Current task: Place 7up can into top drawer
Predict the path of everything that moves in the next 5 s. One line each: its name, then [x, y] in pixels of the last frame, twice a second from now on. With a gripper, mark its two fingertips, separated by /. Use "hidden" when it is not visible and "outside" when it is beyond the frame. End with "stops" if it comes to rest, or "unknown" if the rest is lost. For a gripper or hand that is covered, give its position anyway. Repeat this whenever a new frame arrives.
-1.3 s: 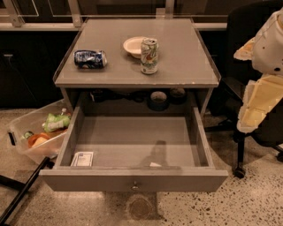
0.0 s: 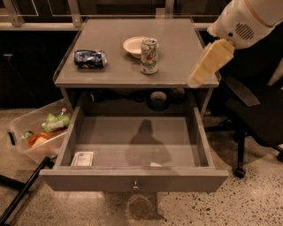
7up can: [149, 56] [149, 56] [149, 56] [149, 56] [149, 56] [149, 56] [149, 56] [148, 55] [146, 53] [154, 52] [166, 48]
robot gripper: [191, 85]/[209, 30] [160, 54]/[187, 17] [134, 36]/[165, 14] [132, 39]/[163, 19] [130, 50]/[158, 30] [127, 61]/[154, 41] [122, 67]/[148, 48] [124, 66]/[148, 49] [131, 64]/[149, 51] [140, 63]/[155, 53] [155, 60]/[170, 51]

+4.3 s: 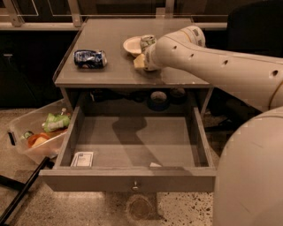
7up can: [149, 53] [162, 49] [167, 59] [169, 75] [171, 92] [166, 100] [160, 108] [152, 118] [140, 129] [129, 138] [120, 142]
robot gripper: [135, 64]/[150, 53] [150, 61]/[165, 52] [157, 72]/[171, 62] [160, 90]/[173, 78] [163, 108]/[175, 94] [158, 116]/[169, 103] [153, 124]/[164, 111] [146, 133]/[157, 120] [134, 144]/[145, 131] [123, 153]/[134, 139] [114, 158]/[128, 137]

